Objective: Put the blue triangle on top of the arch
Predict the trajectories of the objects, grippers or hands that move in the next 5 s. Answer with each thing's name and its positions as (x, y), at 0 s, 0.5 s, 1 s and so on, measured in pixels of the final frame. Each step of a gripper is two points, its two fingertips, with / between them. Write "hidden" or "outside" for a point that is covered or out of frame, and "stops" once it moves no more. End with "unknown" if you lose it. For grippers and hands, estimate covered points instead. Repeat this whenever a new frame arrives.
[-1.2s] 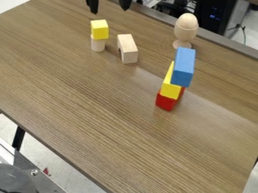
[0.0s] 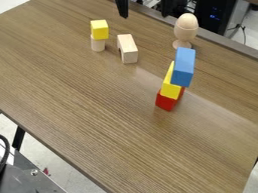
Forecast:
blue rectangular block: (183, 67) (183, 67) (183, 67) (181, 66) (178, 64) (175, 62) (162, 39) (148, 32) (140, 33) (137, 31) (134, 33)
black robot gripper: (125, 18)/(164, 17) (149, 36)/(189, 42) (166, 52)/(204, 61) (166, 58)/(201, 67) (164, 61)/(194, 68) (162, 64)/(188, 69) (149, 43)/(174, 46) (136, 36)/(159, 36) (128, 37)/(150, 36) (126, 36)/(147, 34) (122, 38)/(143, 36)

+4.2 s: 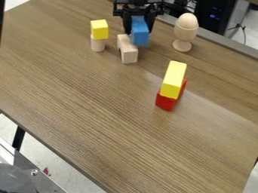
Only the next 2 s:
blue rectangular block: (139, 30) (136, 32) (132, 34) (129, 35) (128, 36)
black robot gripper: (128, 35)/(149, 33) (124, 37)/(145, 35) (121, 39)/(142, 37) (118, 40)/(139, 38) (114, 42)/(139, 39)

